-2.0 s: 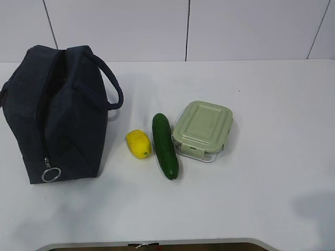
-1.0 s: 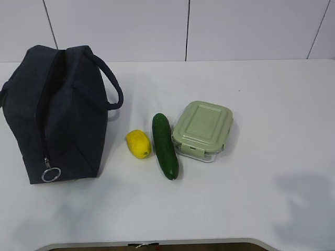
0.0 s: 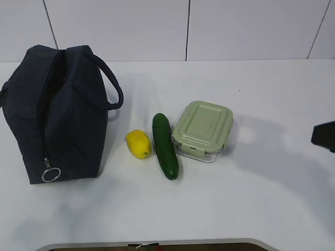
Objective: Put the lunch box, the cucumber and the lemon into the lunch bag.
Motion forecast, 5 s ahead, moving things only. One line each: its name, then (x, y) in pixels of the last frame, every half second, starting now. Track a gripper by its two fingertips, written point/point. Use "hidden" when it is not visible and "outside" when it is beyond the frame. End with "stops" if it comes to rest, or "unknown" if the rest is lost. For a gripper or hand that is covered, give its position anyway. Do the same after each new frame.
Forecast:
robot's right gripper: (310, 136)/(326, 144) (268, 98)/(290, 112) (242, 121)/(261, 137) (229, 118)/(241, 136) (224, 121)/(235, 136) (221, 116)/(235, 132) (218, 123)/(232, 139) (213, 124)/(225, 140) (209, 123)/(219, 140) (209, 124)/(217, 138) (209, 124)/(217, 137)

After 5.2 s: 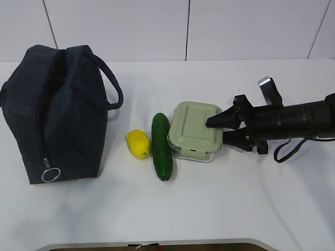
green-lidded lunch box: (195, 131) (195, 131) (192, 130) (189, 128) (189, 115) (186, 100) (171, 85) (153, 68) (132, 63) (125, 62) (119, 51)
robot's left gripper: outside outside outside outside outside outside outside outside outside/(5, 68) (16, 81)/(32, 77) (39, 72)/(39, 71)
robot's right gripper: (209, 124)/(217, 137) (209, 124)/(216, 136) (206, 123)/(213, 135) (203, 124)/(210, 136) (203, 106)/(210, 117) (203, 91)/(209, 102) (182, 72)/(190, 84) (166, 54)/(175, 66) (149, 50)/(159, 63) (143, 48)/(153, 62) (138, 37)/(148, 52)

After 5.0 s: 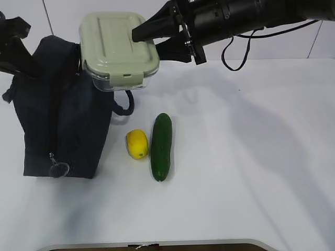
navy lunch bag: (62, 109) (57, 104) (55, 99) (65, 100) (64, 103) (62, 105) (61, 107) stops
green-lidded lunch box: (119, 51) (115, 52) (105, 69) (92, 80) (84, 87) (83, 93) (82, 99) (73, 107) (75, 110) stops
robot's left gripper: (39, 72)/(39, 71) (48, 58)/(49, 58) (50, 47)/(50, 47) (62, 52)/(62, 52) (64, 60)/(65, 60) (66, 63)/(66, 63) (67, 63)/(67, 62) (67, 62)/(67, 62) (63, 61)/(63, 61) stops
robot's right gripper: (138, 37)/(148, 52) (129, 34)/(140, 48) (127, 62)/(138, 75) (101, 67)/(113, 79) (92, 76)/(104, 86) (94, 82)/(106, 92) (93, 87)/(106, 98) (90, 84)/(103, 96) (112, 81)/(124, 91) (146, 79)/(163, 82) (160, 89)/(180, 84)

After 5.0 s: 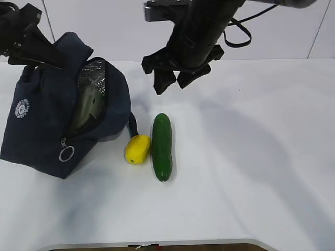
green-lidded lunch box: (75, 110) (74, 110) (73, 109) (73, 109) (73, 109) (71, 110) (70, 110) (69, 111) stops
green cucumber: (162, 147) (162, 147) (162, 147) (163, 147) (166, 147) (163, 126) (128, 92) (95, 97) (84, 90) hidden hidden
robot's left gripper: (63, 63)/(63, 63) (61, 67)/(61, 67) (59, 69)/(59, 69) (59, 70)/(59, 70) (58, 70)/(59, 70) (52, 76)/(52, 76) (48, 79)/(48, 79) (48, 79)/(48, 79) (48, 80)/(48, 80) (48, 80)/(48, 80) (39, 79)/(39, 79)
robot's right gripper: (161, 90)/(181, 85) (155, 103)/(175, 100) (155, 124)/(178, 121) (154, 134)/(177, 132) (157, 137)/(175, 135) (154, 120)/(173, 119) (119, 71)/(139, 74) (88, 84)/(106, 90) (77, 74)/(94, 82) (74, 72)/(98, 82) (77, 63)/(101, 71)

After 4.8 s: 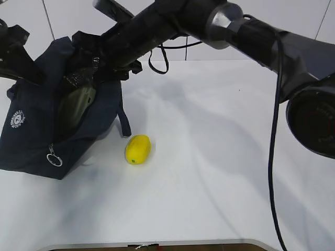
navy lunch bag: (55, 111) (54, 111) (50, 110) (49, 110) stops
green-lidded lunch box: (68, 112) (67, 112) (62, 112) stops
yellow lemon: (138, 150) (138, 150) (138, 150) (138, 150) (138, 150) (138, 150) (138, 150) (138, 150) (138, 150) (143, 147) (149, 145)
robot's left gripper: (41, 79)/(41, 79) (38, 79)/(38, 79) (24, 77)/(24, 77) (20, 77)/(21, 77) (20, 77)/(20, 77) (22, 74)/(23, 74) stops
robot's right gripper: (75, 66)/(99, 75) (92, 62)/(117, 67) (91, 61)/(118, 62) (111, 75)/(137, 69) (128, 79)/(156, 72) (136, 106)/(163, 99) (130, 132)/(157, 128) (125, 133)/(152, 131) (124, 135)/(151, 133) (127, 146)/(154, 144) (143, 149)/(160, 145)

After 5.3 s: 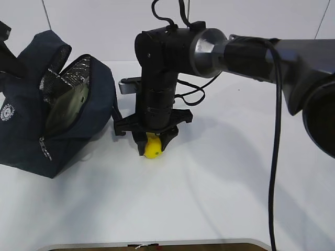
yellow lemon: (152, 145) (138, 105) (100, 75) hidden hidden hidden hidden hidden hidden hidden hidden
robot's right gripper: (144, 148)/(161, 145) (130, 108)/(147, 106) (92, 72)/(112, 74) (70, 74)/(88, 79) (64, 82)/(90, 88) (87, 67)/(113, 68) (105, 67)/(129, 66) (104, 83)/(128, 83) (102, 87)/(126, 87) (115, 87)/(119, 86) (122, 85)/(122, 85)

